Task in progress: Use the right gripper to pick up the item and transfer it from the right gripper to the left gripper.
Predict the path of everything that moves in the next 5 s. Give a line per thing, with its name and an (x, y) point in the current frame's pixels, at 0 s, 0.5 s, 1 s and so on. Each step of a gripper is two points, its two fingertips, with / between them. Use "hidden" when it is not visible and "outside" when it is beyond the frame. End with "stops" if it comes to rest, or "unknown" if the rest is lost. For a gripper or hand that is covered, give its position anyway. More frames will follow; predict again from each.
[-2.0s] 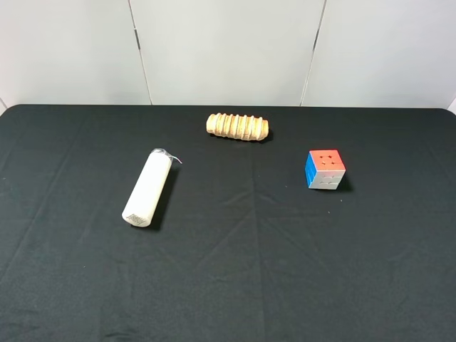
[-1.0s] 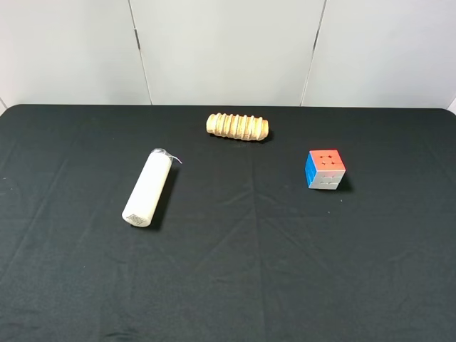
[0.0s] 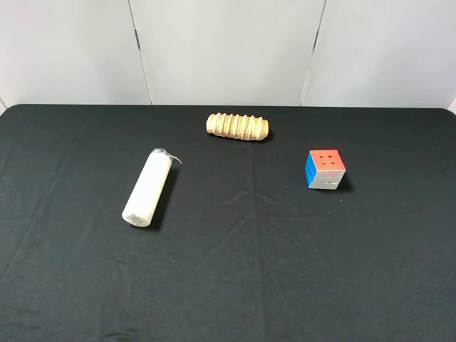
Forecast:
Rubik's cube: (325, 170) (325, 170) (325, 170) (325, 170) (325, 170) (325, 170) (325, 170) (325, 170) (325, 169) (330, 159) (347, 139)
right gripper: outside (371, 120)/(435, 105) (332, 132)/(389, 117) (318, 148)/(371, 136) (314, 161)/(363, 151) (308, 169)/(353, 162) (303, 178)/(345, 170) (301, 178)/(343, 170) (309, 174)/(338, 166) (313, 165)/(343, 156) (329, 146)/(363, 135)

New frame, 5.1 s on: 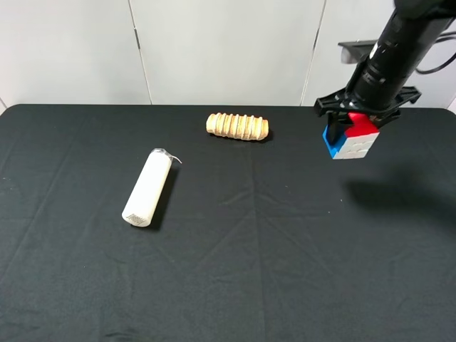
Rubik's cube: (351, 135) (357, 124) (323, 133) (257, 129) (237, 123) (230, 116) (228, 111) (228, 107) (227, 105) (228, 102) (232, 99)
left gripper: outside outside outside outside outside outside outside (142, 170)/(94, 107) (176, 160)/(124, 98) (221, 147)/(166, 85) (251, 142)/(196, 76)
right gripper: (331, 143)/(366, 132) (335, 132)/(374, 120) (304, 143)/(337, 128) (242, 142)/(266, 128) (222, 136)/(246, 124) (212, 125)/(240, 116) (207, 119)/(239, 111) (205, 114)/(240, 108) (203, 110)/(240, 106) (204, 108)/(241, 104) (207, 103)/(244, 100)

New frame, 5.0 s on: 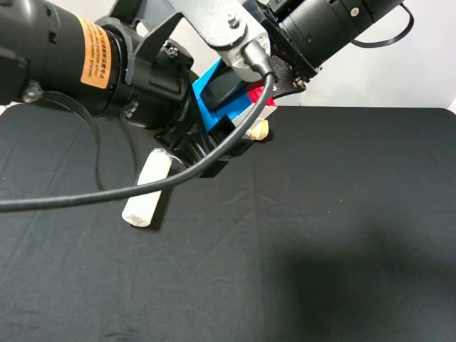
Rubik's cube: (232, 99) (232, 96) (232, 95) (233, 95) (234, 95) (234, 94) (234, 94) (234, 94) (235, 94) (235, 93) (229, 90)
left gripper: (251, 142)/(196, 76) (243, 121)/(203, 78) (244, 120)/(204, 78) (244, 120)/(204, 78) (244, 120)/(204, 78) (244, 119)/(204, 78) (244, 119)/(204, 78) (244, 119)/(204, 78) (244, 119)/(204, 78) (244, 118)/(204, 78) (239, 115)/(199, 76)
right gripper: (207, 103)/(244, 100) (207, 101)/(243, 98) (206, 101)/(245, 99) (209, 97)/(259, 103) (248, 84)/(303, 98) (324, 65)/(379, 79) (400, 46)/(455, 61) outside outside outside outside

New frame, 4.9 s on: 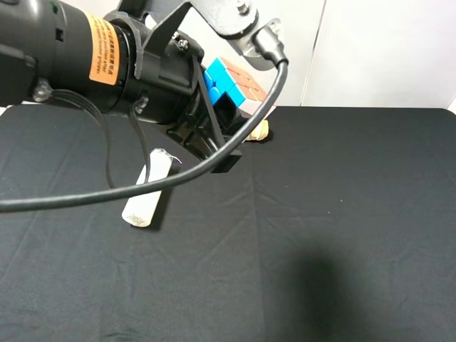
Rubik's cube: (235, 93) (195, 74) (72, 77) (31, 83) (51, 116) (81, 143) (88, 151) (95, 160) (98, 162) stops
left gripper: (244, 118)/(204, 78) (212, 98)/(169, 61) (98, 92)/(51, 62) (55, 94)/(7, 71) (71, 126)/(28, 108) (98, 151)/(61, 138) (106, 157)/(65, 146) (114, 163)/(68, 155) (99, 147)/(51, 137) (72, 119)/(22, 104) (31, 79)/(0, 63)

